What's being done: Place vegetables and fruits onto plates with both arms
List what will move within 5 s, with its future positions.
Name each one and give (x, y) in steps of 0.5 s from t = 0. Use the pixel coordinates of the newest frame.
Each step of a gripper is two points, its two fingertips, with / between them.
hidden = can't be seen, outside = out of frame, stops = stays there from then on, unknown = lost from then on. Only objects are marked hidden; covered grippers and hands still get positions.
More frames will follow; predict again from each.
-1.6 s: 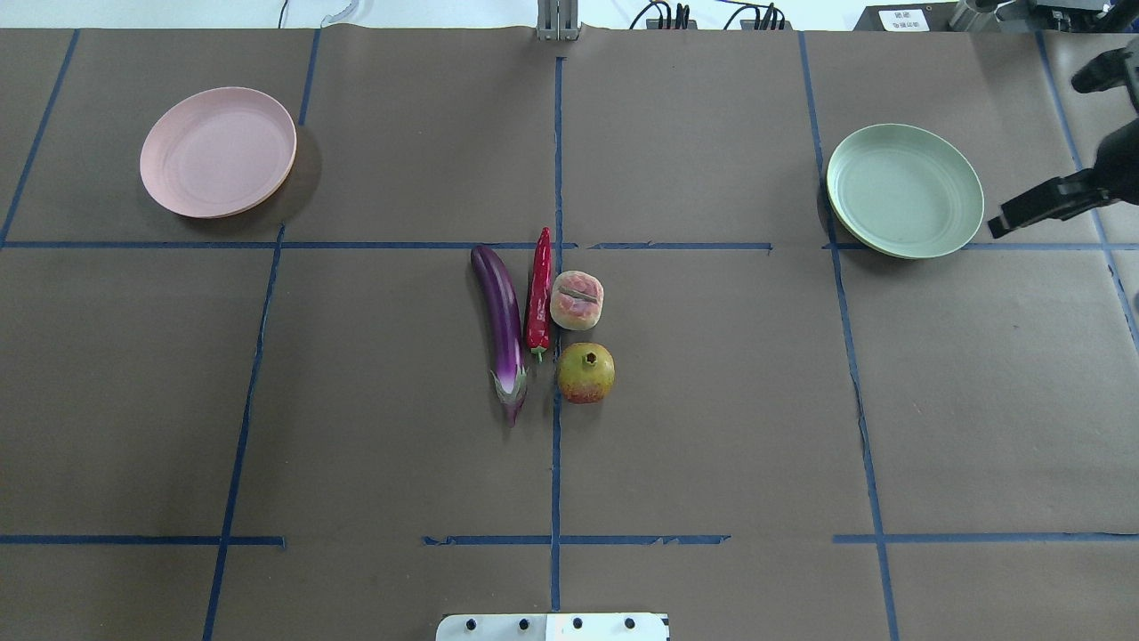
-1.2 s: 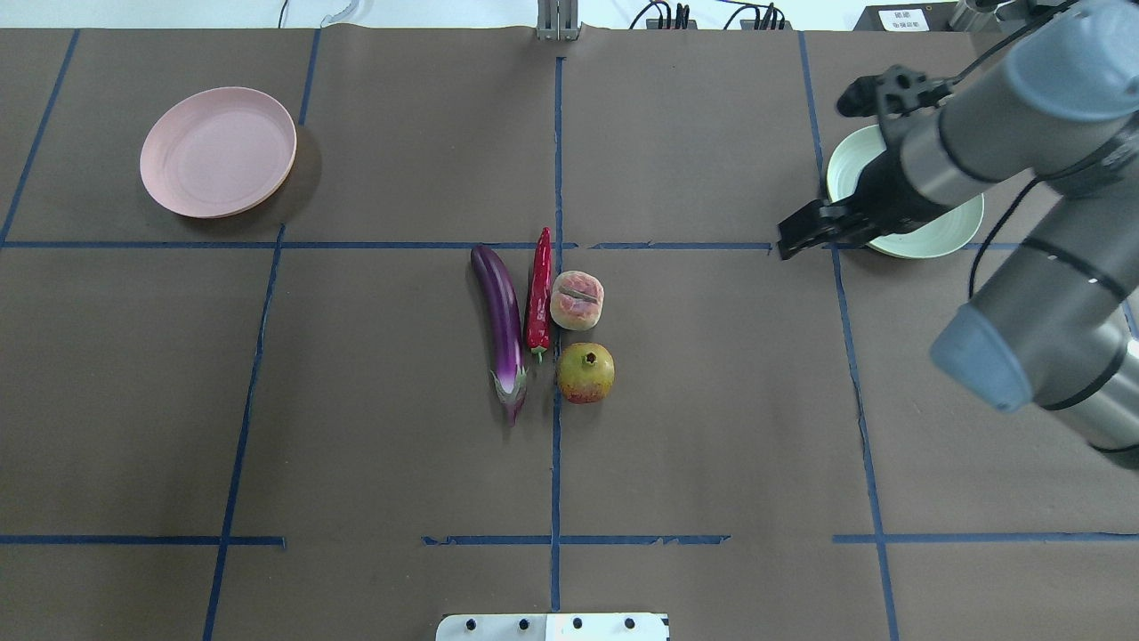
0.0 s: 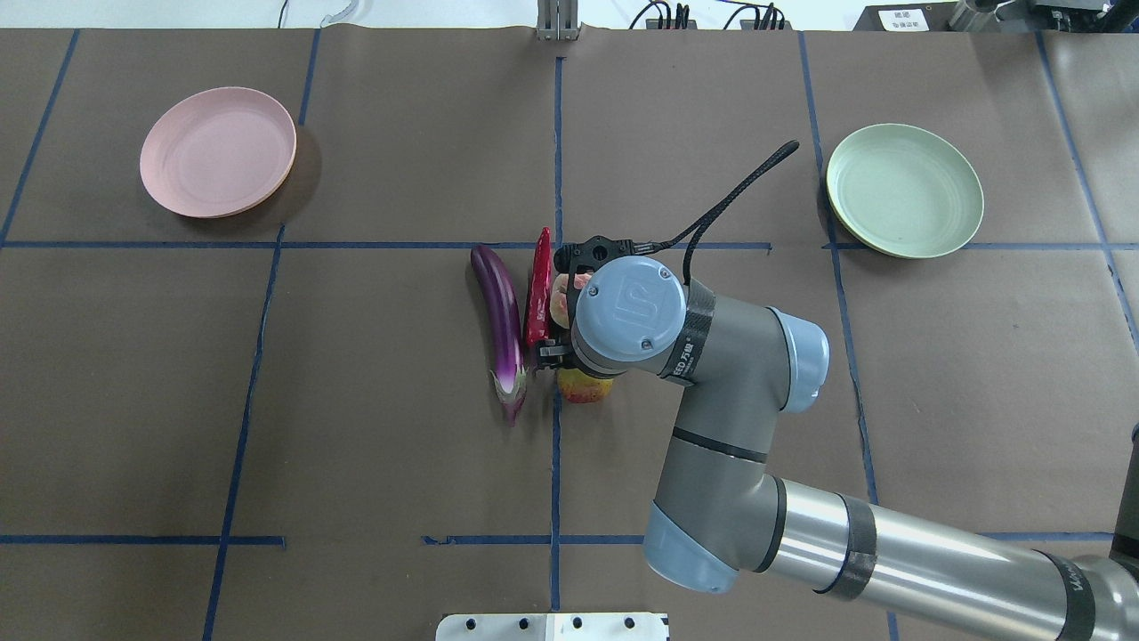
yellow-red pomegranate: (586, 372) (586, 372) (605, 348) (702, 265) (827, 184) (871, 188) (886, 207) stops
robot's right gripper: (558, 362)/(626, 354) (554, 365)/(619, 357) (560, 351)/(615, 346) (662, 250)/(721, 244) (804, 169)/(857, 155) (861, 189)/(905, 175) (845, 191)/(902, 175) (686, 208)/(748, 205) (527, 278)/(595, 280) (530, 295)/(597, 291) (545, 304)/(610, 298)

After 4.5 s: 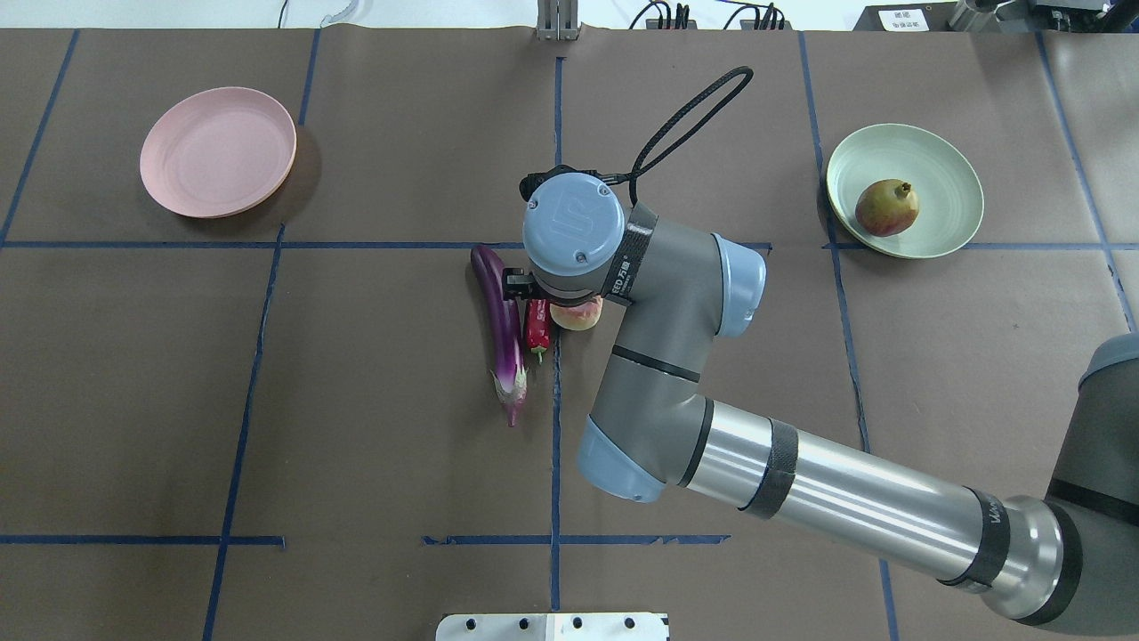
pale pink peach: (577, 299) (577, 299) (580, 295) (620, 235) (815, 156) (954, 152) (956, 173) (949, 199) (945, 215) stops
robot's right gripper: (531, 296)/(598, 291) (545, 304)/(610, 298) (548, 306)/(600, 301) (590, 243)/(641, 241) (785, 157)/(833, 145) (936, 161)/(978, 144) (941, 185)/(978, 169) (932, 183)/(981, 162) (1025, 143)/(1087, 128) outside outside

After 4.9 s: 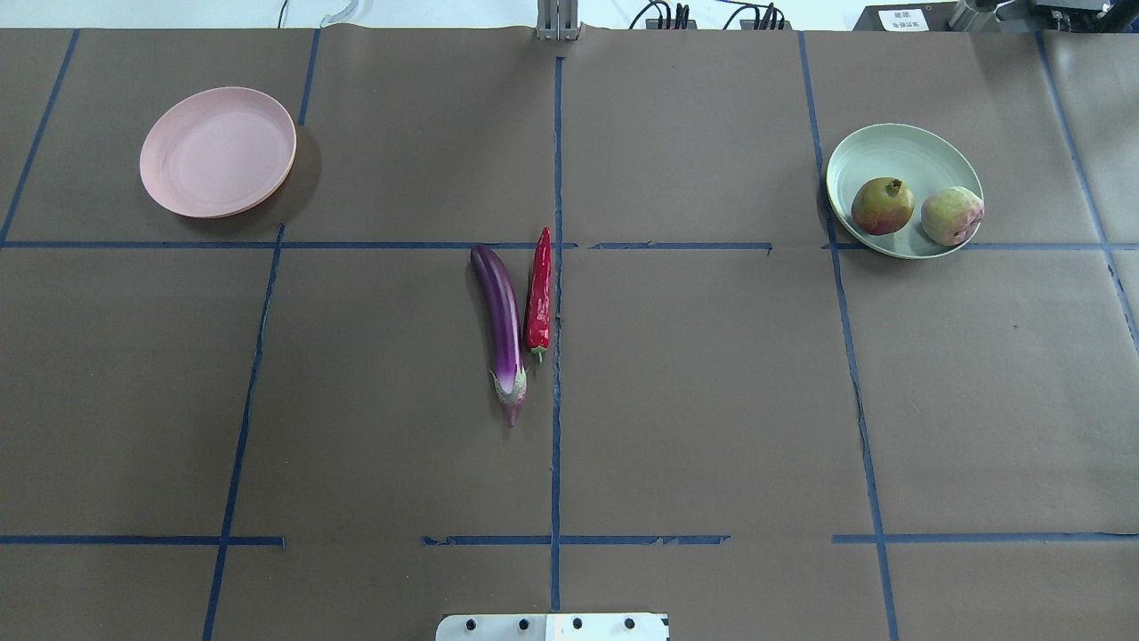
purple eggplant: (502, 329) (502, 329) (502, 329) (502, 329) (502, 329) (491, 312) (397, 229) (250, 148) (201, 138) stops
robot's left gripper: outside (57, 231)/(131, 237) (317, 327)/(393, 324) (453, 382)/(522, 375) (482, 381)/(544, 374) (496, 366)/(520, 363) (403, 279)/(427, 274) (230, 189)/(253, 189) (168, 180)/(200, 182) (189, 172)/(256, 173) (336, 242)/(402, 233)

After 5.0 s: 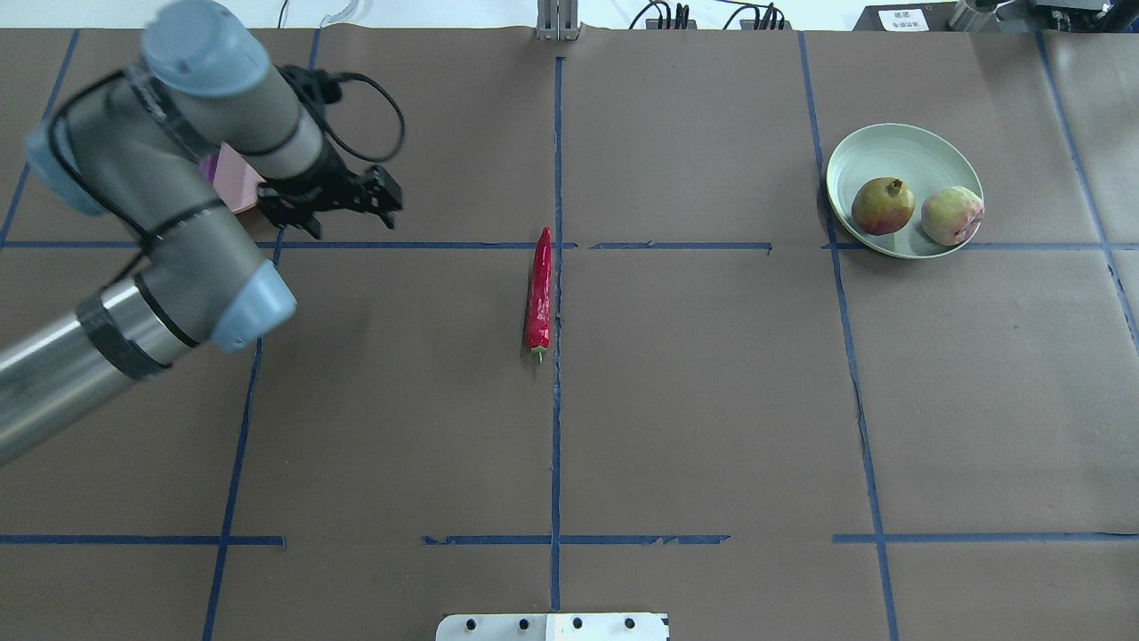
red chili pepper: (539, 296) (539, 296) (539, 296) (539, 296) (522, 262) (370, 188) (258, 151) (234, 156) stops
robot's left gripper: (317, 231)/(384, 222) (463, 313)/(529, 304) (508, 340)/(567, 332) (524, 343)/(556, 339) (520, 320)/(540, 317) (357, 236)/(378, 232) (218, 187)/(240, 186) (174, 168)/(225, 170) (17, 139)/(86, 152) outside outside

